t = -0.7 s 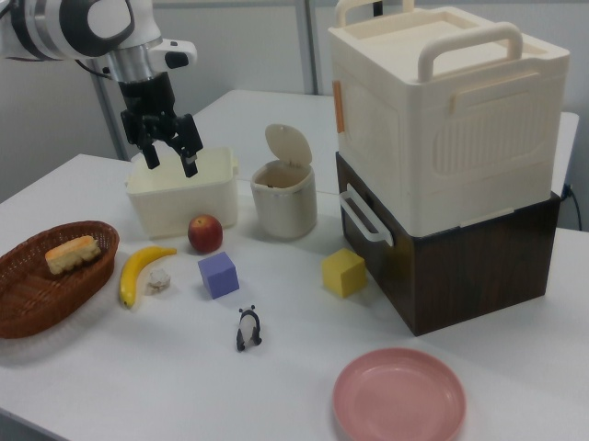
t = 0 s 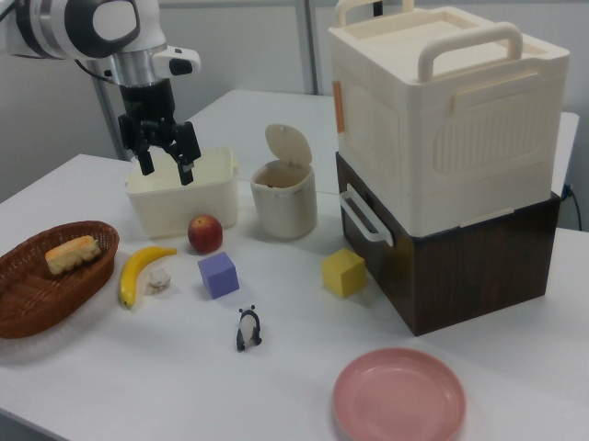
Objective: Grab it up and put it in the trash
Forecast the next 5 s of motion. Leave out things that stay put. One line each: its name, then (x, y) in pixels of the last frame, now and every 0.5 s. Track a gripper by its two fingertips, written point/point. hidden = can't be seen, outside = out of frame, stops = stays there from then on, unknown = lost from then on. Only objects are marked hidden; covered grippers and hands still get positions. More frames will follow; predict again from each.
gripper: (187, 184)/(152, 175) (187, 188)/(151, 180) (179, 209)/(149, 197) (170, 233)/(149, 214) (155, 261)/(145, 238) (160, 278)/(150, 257) (166, 277)/(155, 257) (164, 286)/(151, 269) (167, 285)/(154, 269) (173, 288)/(162, 277) (171, 285)/(168, 282)

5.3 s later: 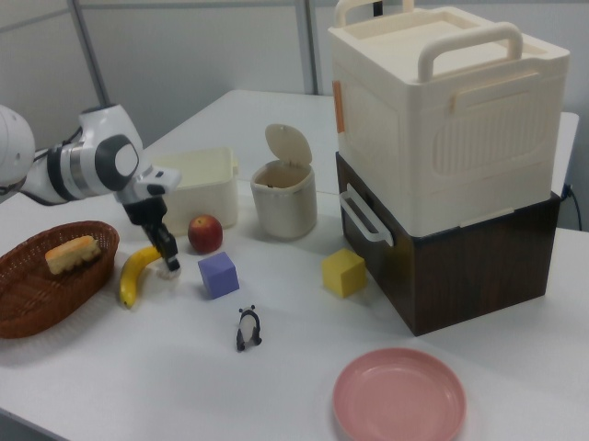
crumpled white paper ball: (168, 269) (202, 204) (228, 177) (250, 173) (273, 169) hidden hidden hidden hidden hidden hidden
gripper: (175, 272)/(172, 269) (207, 202)/(204, 199) (256, 153)/(253, 149) (281, 157)/(277, 154) (285, 158)/(281, 156) (293, 170)/(279, 165) (297, 173)/(269, 164) (285, 154)/(256, 146) (252, 163)/(225, 157) (192, 178)/(163, 169) (193, 188)/(161, 177)

